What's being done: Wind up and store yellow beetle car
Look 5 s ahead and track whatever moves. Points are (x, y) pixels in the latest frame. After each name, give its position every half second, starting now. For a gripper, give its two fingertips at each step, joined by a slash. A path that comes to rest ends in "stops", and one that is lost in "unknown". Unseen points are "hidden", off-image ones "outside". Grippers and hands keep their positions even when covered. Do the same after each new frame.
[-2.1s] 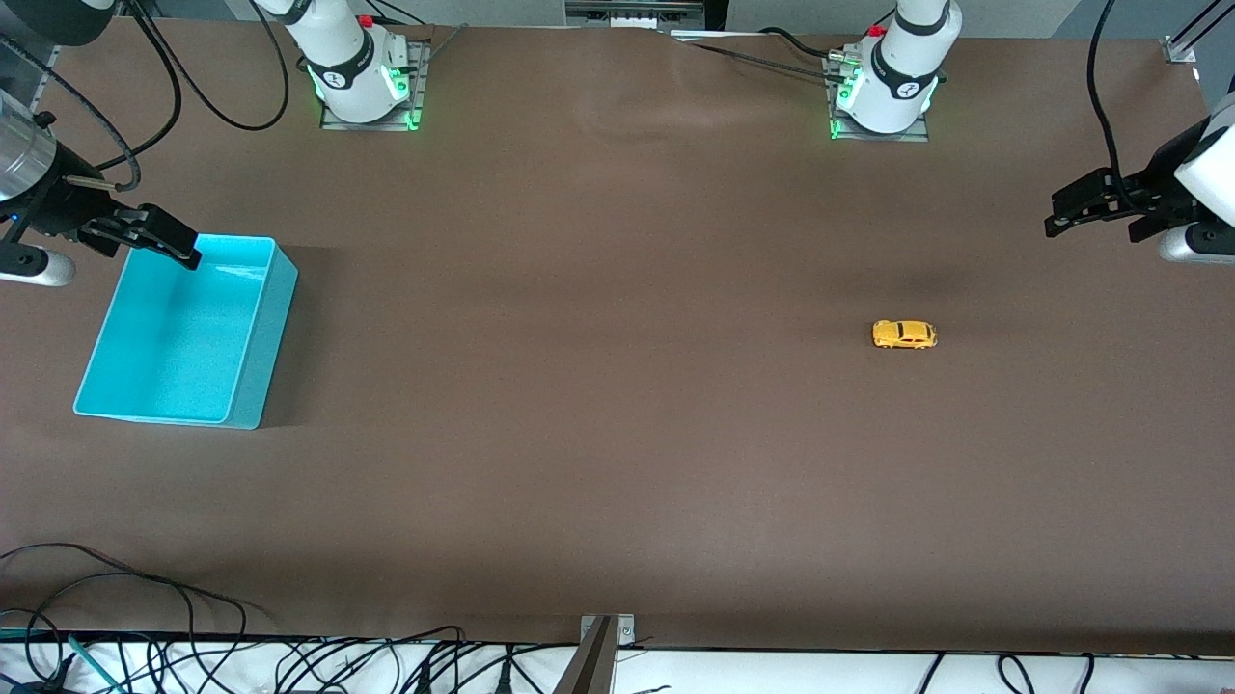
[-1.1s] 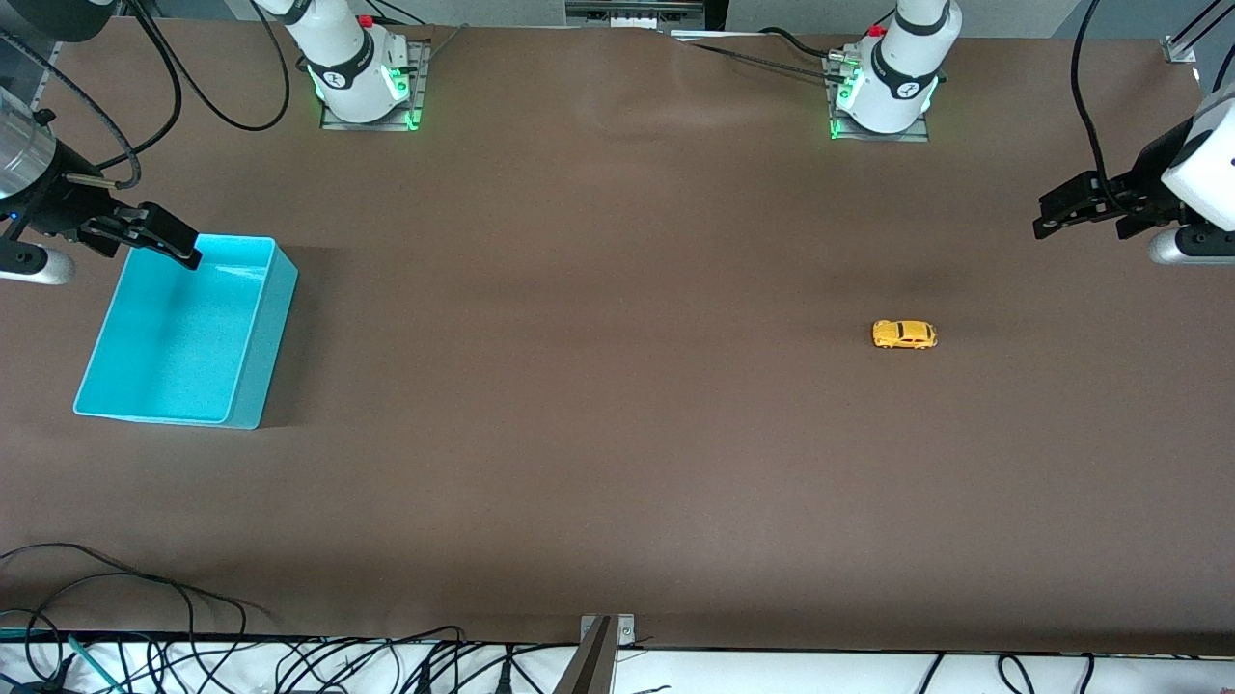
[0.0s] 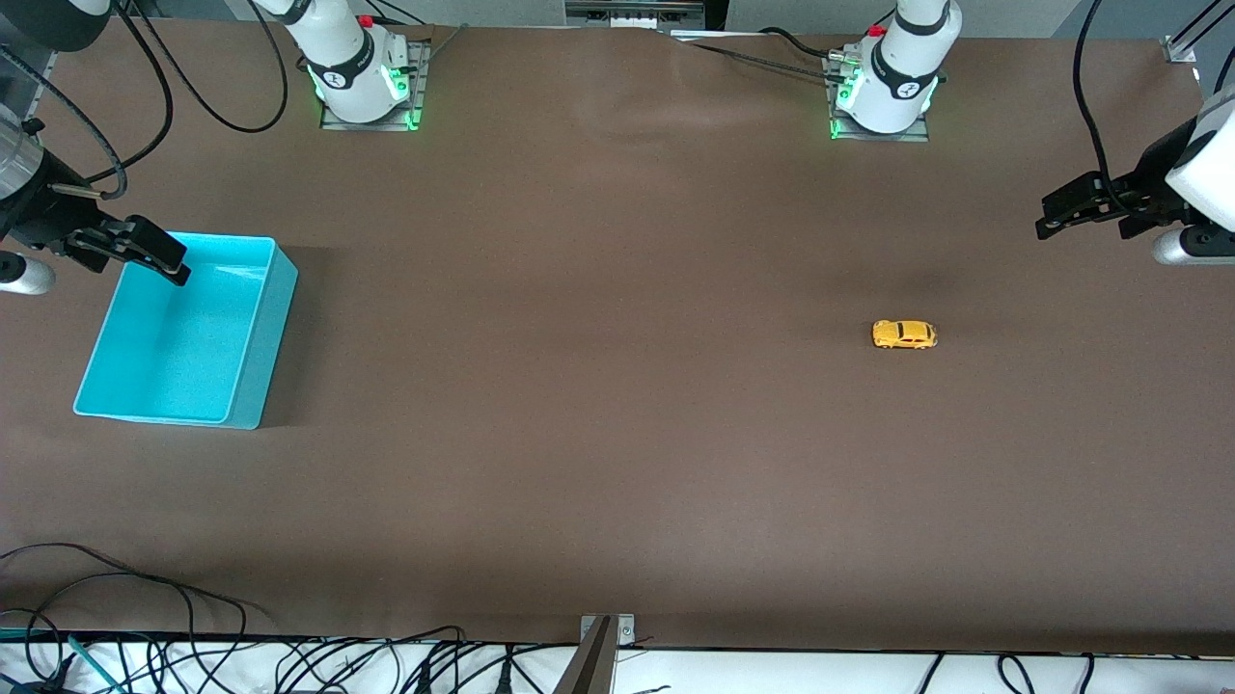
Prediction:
robot's left gripper: (1042, 230)/(1118, 230) (1043, 230)/(1120, 230) (1041, 230)/(1120, 230) (1041, 230)/(1121, 230) (1041, 230)/(1121, 230) (1043, 230)/(1123, 230) (1048, 232)/(1128, 230) (1057, 236)/(1134, 226) (1081, 219)/(1159, 201) (1088, 237)/(1161, 204) (1071, 292)/(1113, 239)
robot's right gripper: (107, 266)/(181, 278) (118, 286)/(191, 298) (126, 307)/(198, 319) (123, 301)/(196, 312) (110, 284)/(183, 297) (82, 281)/(156, 296) (105, 286)/(177, 300) (131, 283)/(203, 295) stops

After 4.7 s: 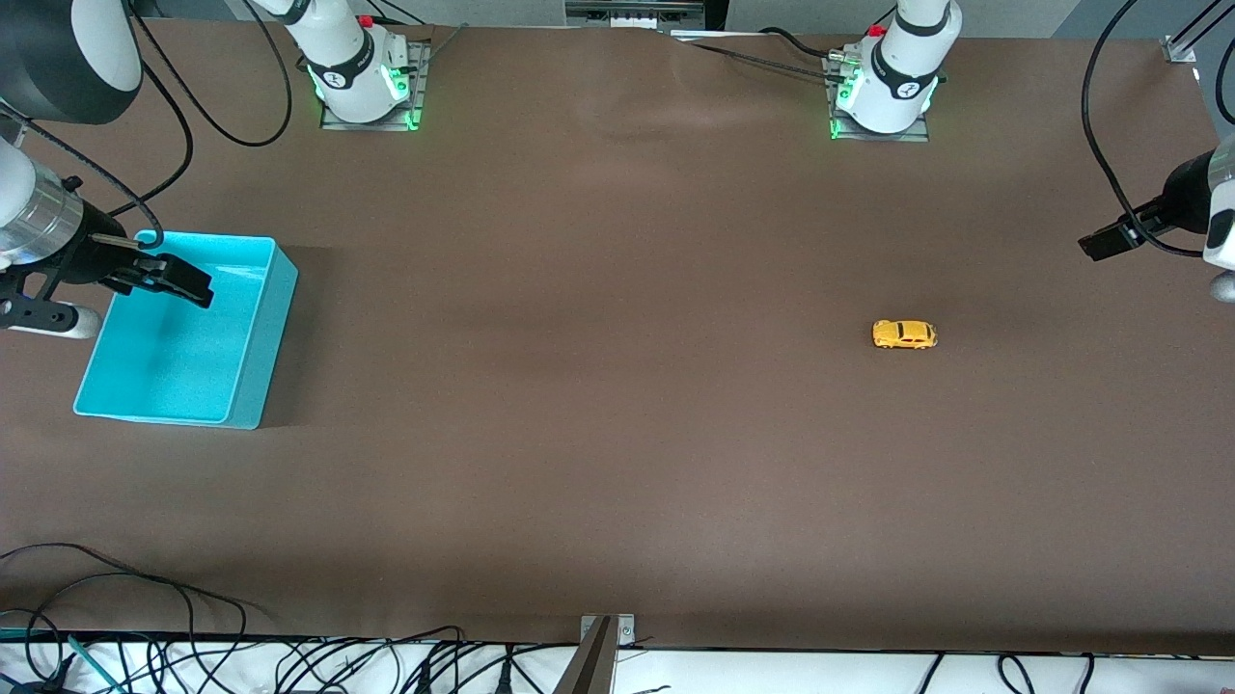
robot's left gripper: (1086, 244)/(1155, 206) (1059, 325)/(1086, 268) (1014, 374)/(1018, 316) (964, 374)/(960, 322) (918, 363)/(914, 313) (914, 369)/(910, 321) (909, 362)/(904, 324) (907, 352)/(904, 334) (909, 352)/(904, 334) (911, 359)/(903, 328) (913, 363)/(901, 323)

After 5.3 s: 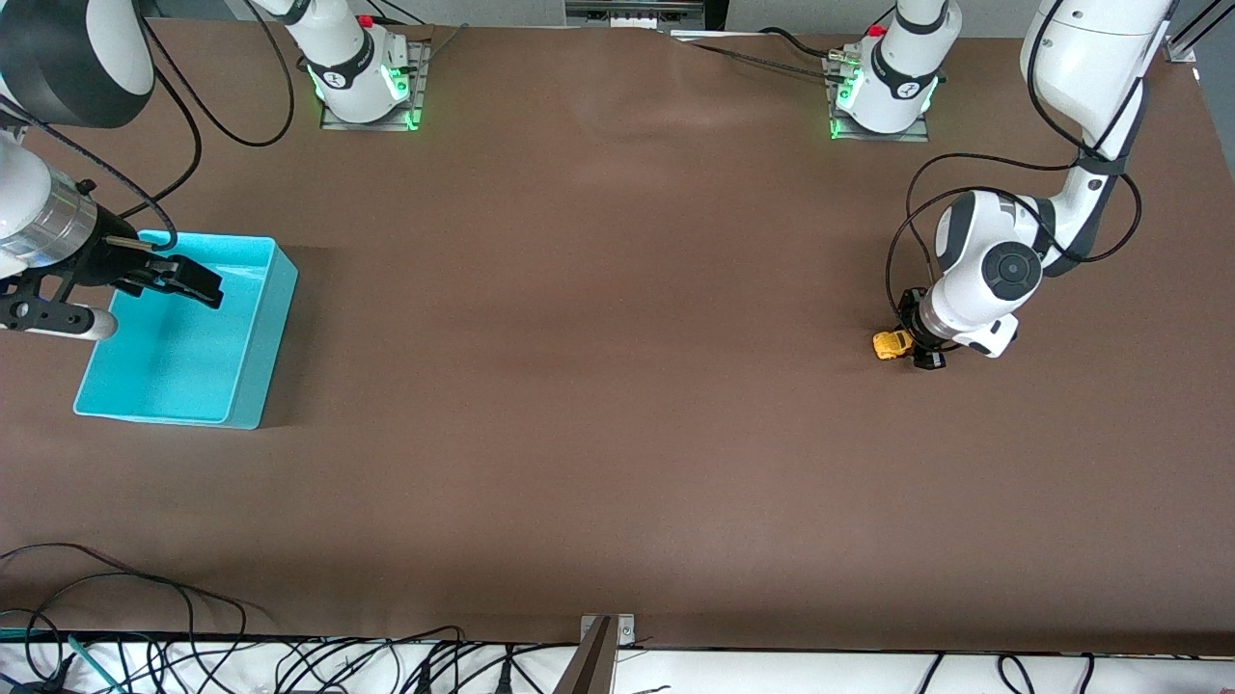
yellow toy beetle car: (903, 343) (899, 343) (892, 341) (925, 343) (968, 345) (957, 347) (866, 345) (677, 347) (484, 352) (370, 357) (323, 359)
robot's left gripper: (906, 354)/(899, 332) (902, 354)/(895, 332) (893, 354)/(888, 331) (926, 354)/(921, 331) (970, 356)/(965, 334) (966, 370)/(960, 337) (972, 384)/(964, 337) (1003, 374)/(994, 322) (1057, 340)/(1055, 282) (1094, 282)/(1123, 224) (1075, 232)/(1138, 191)
robot's right gripper: (143, 290)/(214, 300) (143, 290)/(214, 300) (143, 290)/(214, 301) (143, 291)/(214, 301) (143, 291)/(215, 302) (148, 289)/(217, 303) (149, 289)/(217, 304) (149, 289)/(217, 304) (149, 289)/(218, 304) (146, 288)/(215, 303) (179, 326)/(251, 318)

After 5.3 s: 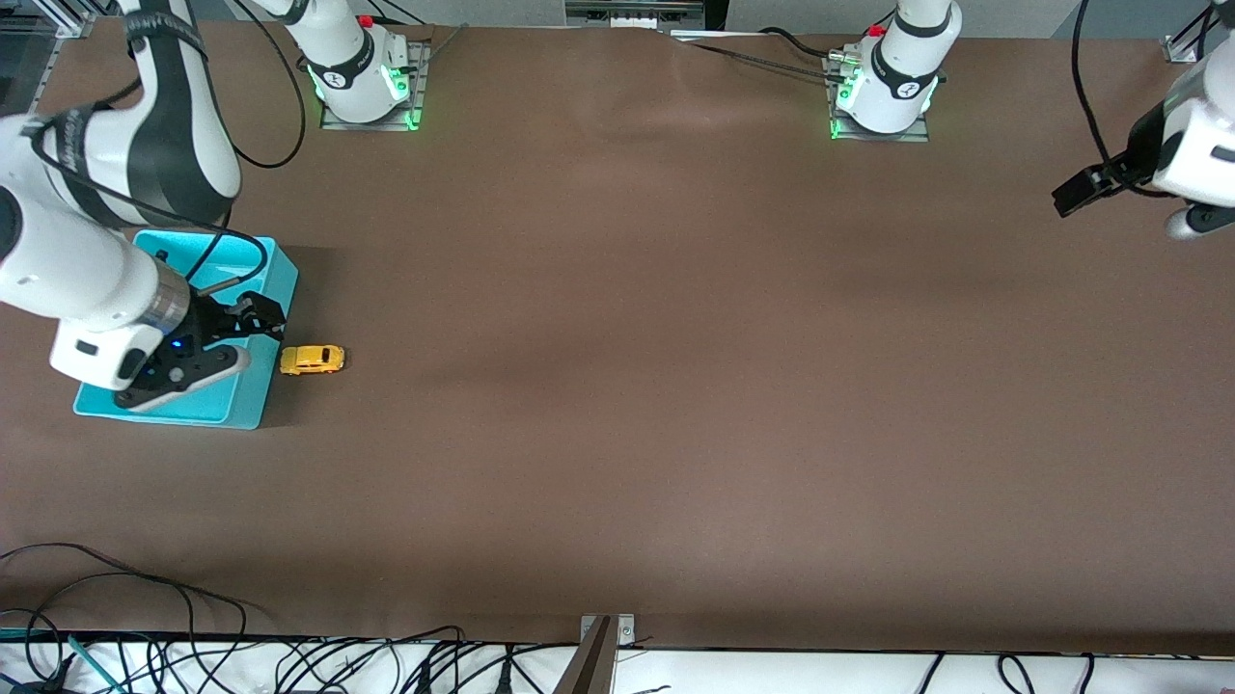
yellow toy beetle car: (313, 359) (313, 359) (313, 359) (313, 359) (313, 359) (313, 359) (313, 359) (313, 359) (297, 354) (278, 349) (243, 343)
robot's left gripper: (1061, 208)/(1134, 178) (1073, 179)/(1151, 160) (1058, 186)/(1138, 177) (1034, 192)/(1109, 188) (1029, 189)/(1105, 186) (1015, 191)/(1095, 191) (1017, 196)/(1098, 195) (1026, 201)/(1107, 199) (1056, 219)/(1135, 213) (1043, 218)/(1122, 215) (1039, 222)/(1118, 219)
robot's right gripper: (209, 360)/(274, 334) (259, 408)/(298, 355) (306, 383)/(320, 329) (313, 365)/(324, 313) (296, 363)/(308, 313) (302, 376)/(312, 327) (302, 373)/(314, 326) (299, 374)/(310, 333) (300, 369)/(306, 346) (255, 360)/(263, 334) (123, 327)/(138, 301)

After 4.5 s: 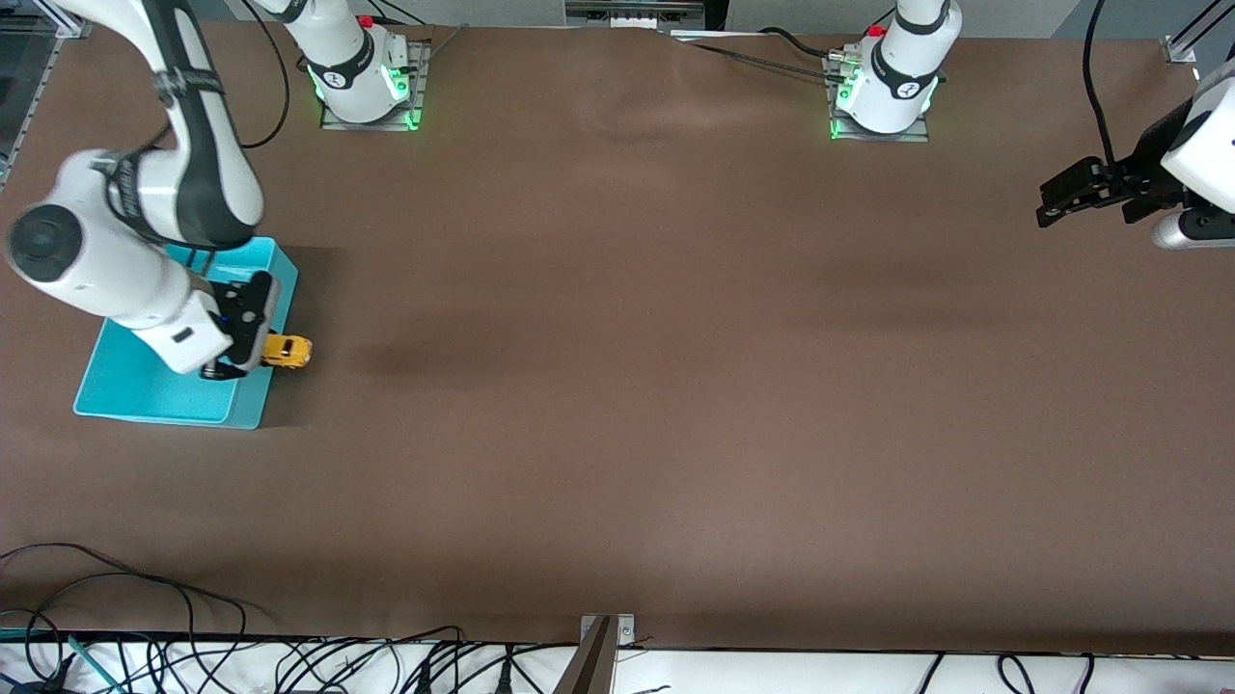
yellow toy beetle car: (280, 349) (245, 344) (211, 338) stops
robot's right gripper: (262, 363)/(269, 337) (127, 328)/(141, 302) (133, 337)/(148, 314) (195, 340)/(208, 320) (200, 340)/(213, 320) (190, 345)/(210, 315) (161, 348)/(195, 306) (88, 330)/(145, 299) (85, 324)/(155, 320) (39, 284)/(114, 293) (17, 251)/(95, 267)

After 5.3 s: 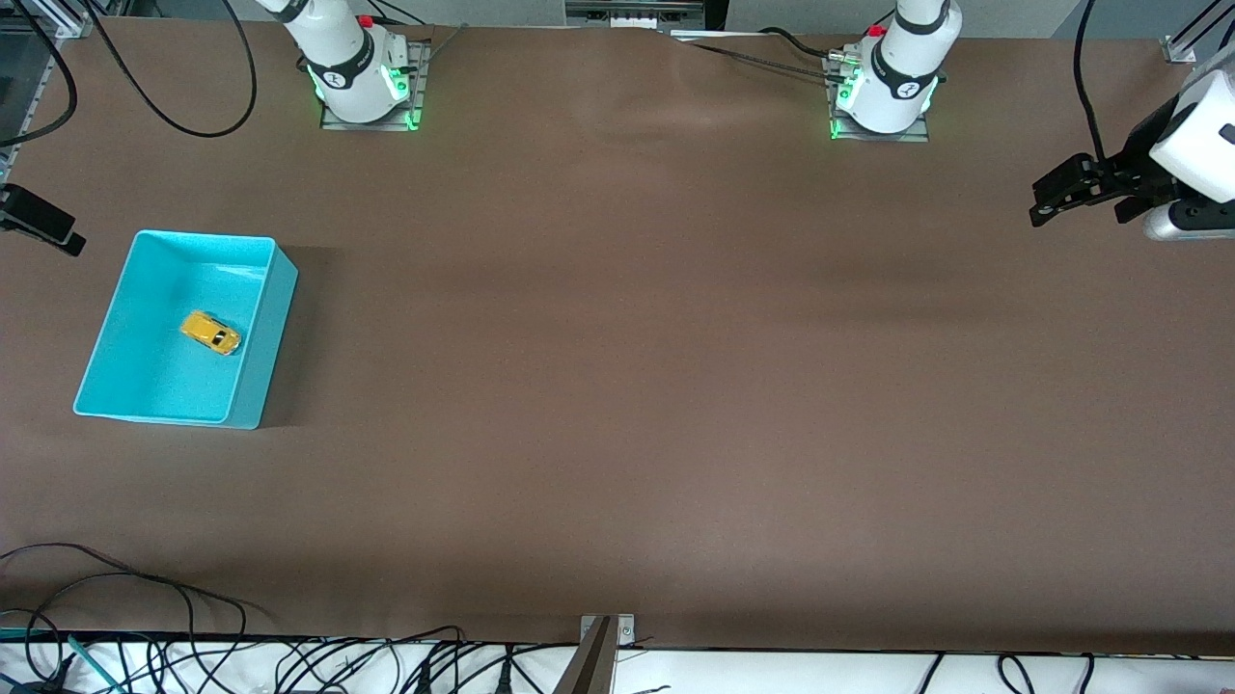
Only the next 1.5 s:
robot's right gripper: outside/(79, 249) (9, 231)/(90, 247) (31, 239)/(110, 254) (32, 243)/(111, 258)

